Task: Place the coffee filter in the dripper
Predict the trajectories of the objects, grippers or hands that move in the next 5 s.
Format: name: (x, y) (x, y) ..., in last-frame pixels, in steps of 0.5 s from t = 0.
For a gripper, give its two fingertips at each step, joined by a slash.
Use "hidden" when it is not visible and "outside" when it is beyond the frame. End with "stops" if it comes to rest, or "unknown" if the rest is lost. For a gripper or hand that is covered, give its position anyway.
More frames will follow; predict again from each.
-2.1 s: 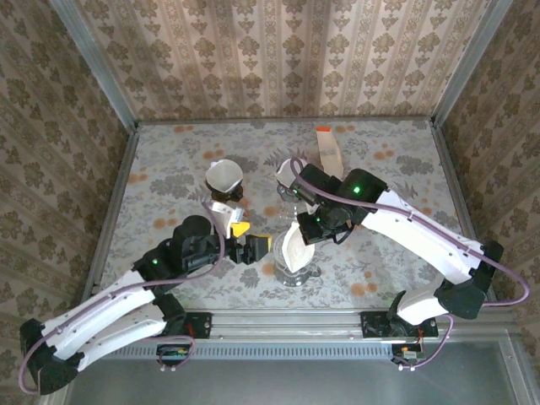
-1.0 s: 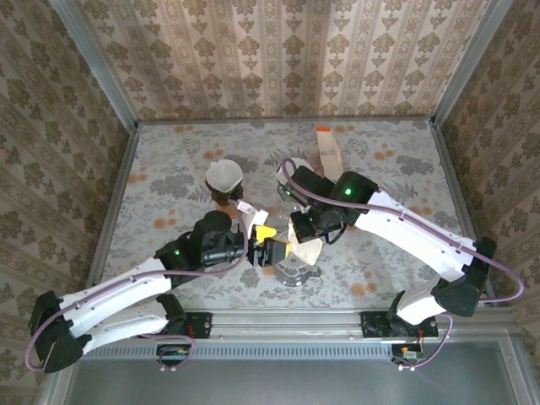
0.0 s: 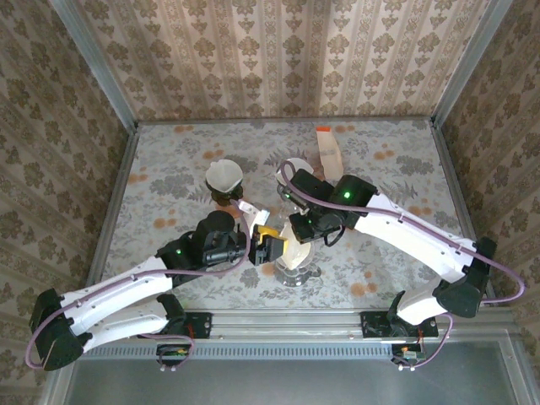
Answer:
robot's left gripper: (277, 234)/(287, 242) (274, 235)/(285, 243) (274, 236)/(284, 243) (270, 237)/(280, 242) (267, 240)/(276, 246) stops
robot's right gripper: (300, 233)/(305, 231) (303, 236)/(317, 231) (306, 240)/(307, 240) (305, 240)/(306, 240) (301, 242)/(311, 237) (298, 239)/(317, 230) (292, 246)/(310, 238) (292, 252)/(309, 245) stops

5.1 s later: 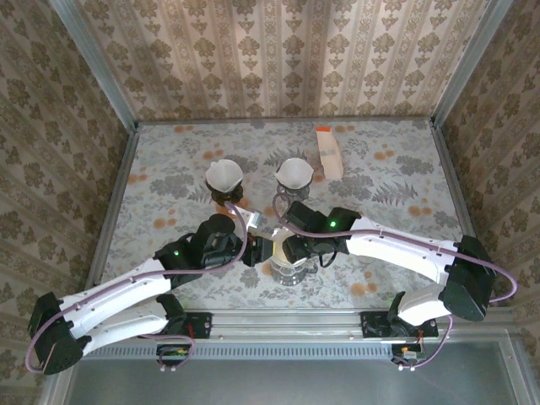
robot's left gripper: (268, 242)/(275, 244) (269, 242)/(275, 245) (269, 242)/(275, 244) (269, 242)/(274, 245) (269, 242)/(274, 245) (268, 242)/(275, 244) (265, 240)/(276, 244) (243, 219)/(268, 228) (167, 193)/(203, 193) (141, 200)/(173, 190) (147, 199)/(177, 193)
robot's right gripper: (291, 251)/(309, 243) (290, 247)/(309, 239) (299, 241)/(318, 234) (305, 244)/(323, 236) (302, 252)/(320, 243) (305, 236)/(326, 227) (309, 230)/(331, 221) (307, 220)/(338, 210) (312, 214)/(346, 207) (327, 213)/(361, 209) (338, 219)/(371, 216)

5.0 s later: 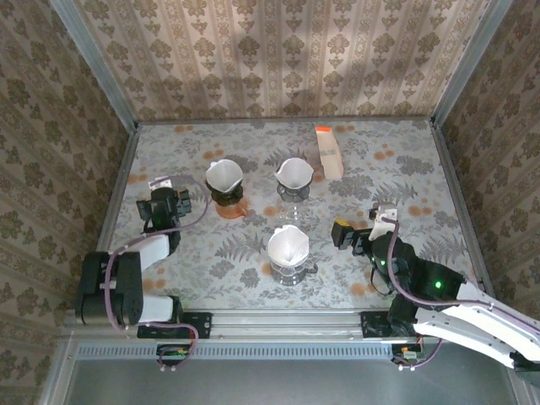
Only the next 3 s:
robot's right gripper: (338, 219)/(371, 216) (340, 220)/(374, 218) (354, 189)/(388, 192) (371, 183)/(402, 185) (363, 188)/(392, 189) stops

